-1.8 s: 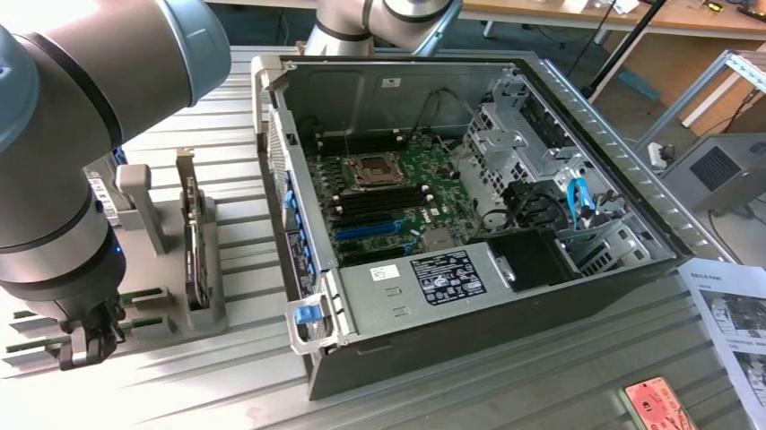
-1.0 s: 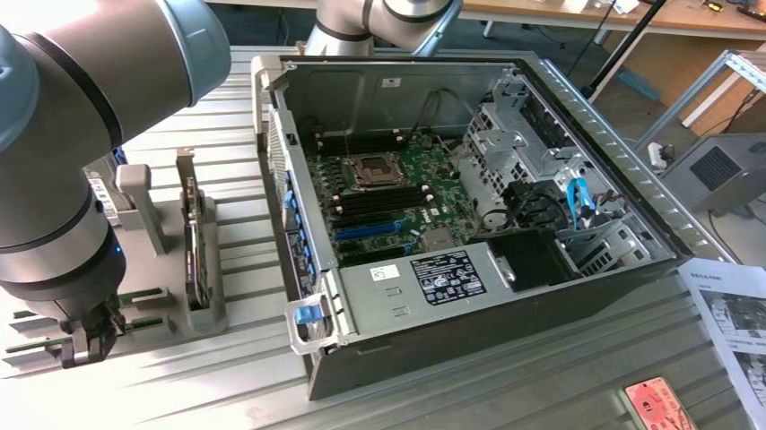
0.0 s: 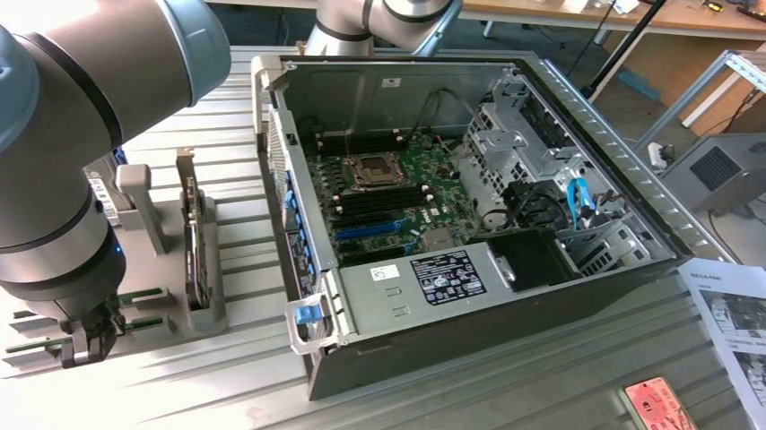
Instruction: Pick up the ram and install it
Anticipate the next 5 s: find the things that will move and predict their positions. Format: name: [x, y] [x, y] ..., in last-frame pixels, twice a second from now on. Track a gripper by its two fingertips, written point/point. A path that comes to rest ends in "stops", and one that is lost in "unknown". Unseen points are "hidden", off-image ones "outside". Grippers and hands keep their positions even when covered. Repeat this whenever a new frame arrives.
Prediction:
green RAM stick: [85, 337] [84, 337] [83, 336] [81, 334] [79, 332] [77, 330] [75, 328] [73, 325] [71, 322] [69, 319] [68, 316]
gripper: [127, 332]/[127, 334] [126, 331]/[126, 333] [125, 330]/[125, 332] [123, 328]/[123, 330] [122, 325]/[122, 327] [120, 323]/[120, 325] [118, 321]/[118, 322] [116, 318]/[116, 320] [114, 315]/[114, 317] [112, 312]/[112, 314] [110, 310]/[110, 312]

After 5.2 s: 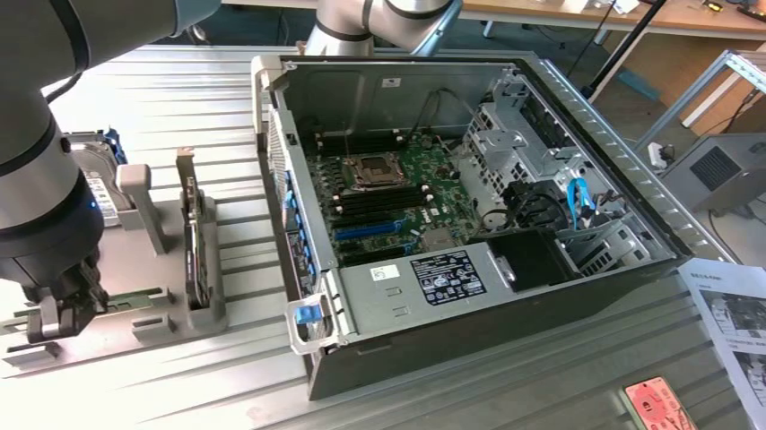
green RAM stick: [67, 314] [65, 311] [63, 309] [62, 306] [60, 303] [57, 300] [53, 297] [50, 292] [46, 288] [40, 282] [32, 273]
gripper: [109, 309]/[109, 311] [108, 306]/[108, 308] [106, 303]/[106, 305] [103, 300]/[103, 302] [101, 296]/[100, 298] [98, 293]/[98, 295] [95, 289]/[95, 291] [92, 285]/[92, 287] [90, 281]/[89, 283] [85, 275]/[85, 277] [79, 267]/[79, 270]

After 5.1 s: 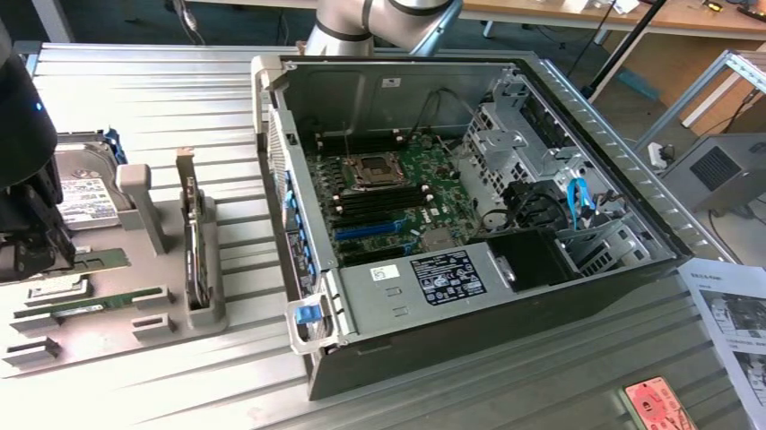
green RAM stick: [30, 271] [26, 266] [22, 260] [19, 255] [16, 253] [14, 250] [15, 248] [30, 246] [44, 243] [60, 241] [76, 239]
gripper: [78, 265]/[78, 268] [73, 259]/[73, 262] [70, 254]/[69, 257] [65, 249]/[65, 251] [62, 244]/[62, 247] [59, 241]/[59, 243] [60, 240]/[60, 243] [70, 239]/[70, 242] [89, 236]/[89, 239] [108, 233]/[108, 236] [126, 231]/[126, 233]

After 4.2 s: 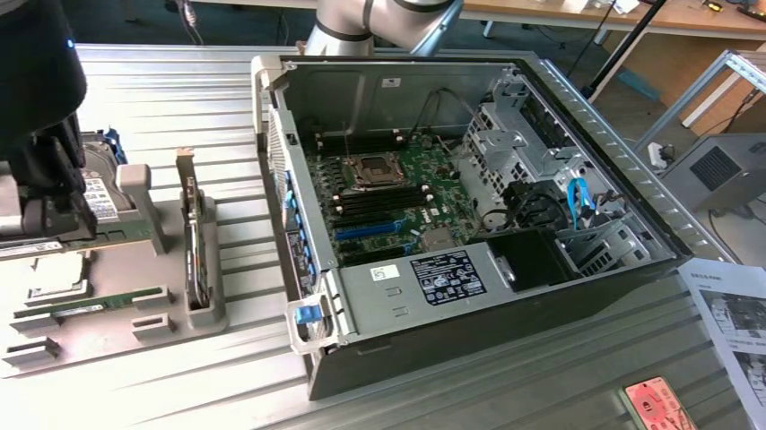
green RAM stick: [50, 242] [66, 240] [82, 238] [98, 236] [114, 234] [116, 233] [119, 232] [122, 231] [124, 231] [133, 229] [142, 227]
gripper: [98, 235]/[98, 237] [115, 232]/[115, 235] [133, 230]/[133, 232] [149, 227]/[149, 230] [164, 225]/[164, 227] [174, 224]/[174, 226] stops

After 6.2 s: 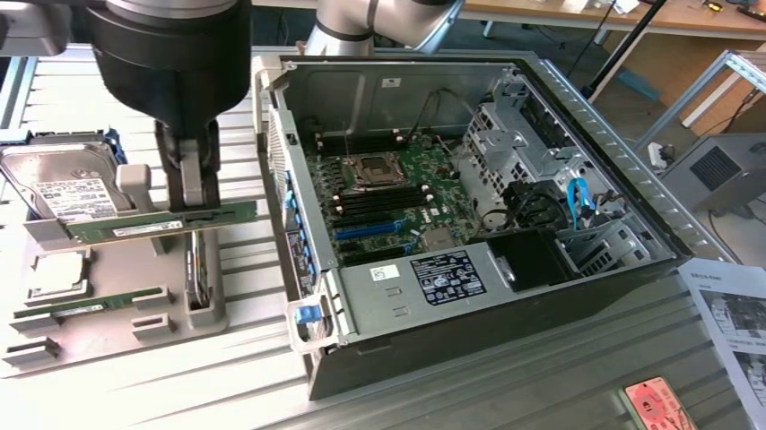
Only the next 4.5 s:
green RAM stick: [164, 223] [186, 220] [205, 218] [220, 216] [235, 214] [252, 212] [268, 210] [284, 208] [299, 207] [311, 205]
gripper: [213, 213]/[213, 215] [232, 210]/[232, 212] [250, 208]/[250, 210] [264, 206]/[265, 208] [279, 203]/[279, 205] [293, 201]/[293, 203] [305, 200]/[305, 202] [319, 198]/[320, 199] [334, 195]/[335, 197] [348, 193]/[349, 195]

